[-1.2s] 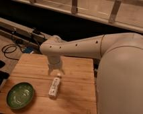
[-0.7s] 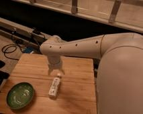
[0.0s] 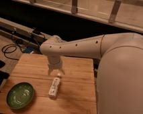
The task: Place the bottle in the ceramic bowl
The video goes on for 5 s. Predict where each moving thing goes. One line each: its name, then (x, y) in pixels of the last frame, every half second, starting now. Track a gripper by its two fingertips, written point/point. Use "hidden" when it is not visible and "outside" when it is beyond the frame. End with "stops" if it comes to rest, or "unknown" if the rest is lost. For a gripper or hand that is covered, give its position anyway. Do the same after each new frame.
robot's right gripper: (50, 75)/(64, 73) (50, 73)/(64, 72) (42, 68)/(55, 67) (41, 68)/(54, 67) (47, 70)/(60, 70) (55, 75)/(67, 77) (54, 78)/(67, 79) (51, 79)/(64, 79) (50, 82)/(62, 82) (54, 84)/(62, 83) (57, 82)/(58, 82)

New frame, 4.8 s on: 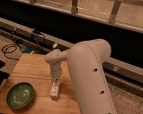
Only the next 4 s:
white labeled plastic bottle: (56, 87) (52, 83) (39, 83) (34, 84) (31, 88) (25, 92) (19, 94) (20, 93) (21, 92)
robot's right gripper: (56, 83)/(59, 83) (54, 79)/(55, 79) (42, 79)/(43, 79) (36, 81)/(38, 81) (33, 83)/(34, 83) (26, 88)/(28, 88) (19, 90)/(21, 89) (15, 92)/(27, 87) (10, 93)/(30, 85)

